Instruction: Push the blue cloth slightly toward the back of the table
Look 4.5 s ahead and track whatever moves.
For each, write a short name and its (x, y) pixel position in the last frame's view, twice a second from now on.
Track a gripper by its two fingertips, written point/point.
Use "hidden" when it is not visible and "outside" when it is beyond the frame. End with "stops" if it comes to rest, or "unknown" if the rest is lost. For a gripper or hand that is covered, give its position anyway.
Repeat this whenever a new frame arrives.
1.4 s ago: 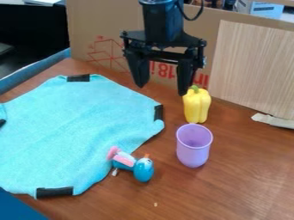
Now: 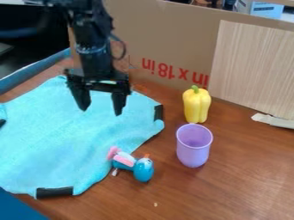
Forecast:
blue cloth: (72, 133) (72, 133) (72, 133) (72, 133) (72, 129) (72, 124) (74, 118) (75, 116) (74, 119) (74, 120)
black robot gripper: (84, 111)/(118, 115) (80, 119)/(112, 123) (79, 128)/(110, 130) (81, 132)/(110, 131) (81, 128)/(110, 124) (83, 122)/(111, 117) (85, 116)/(113, 110) (86, 113)/(113, 108) (79, 104)/(107, 98) (45, 88)/(76, 87)

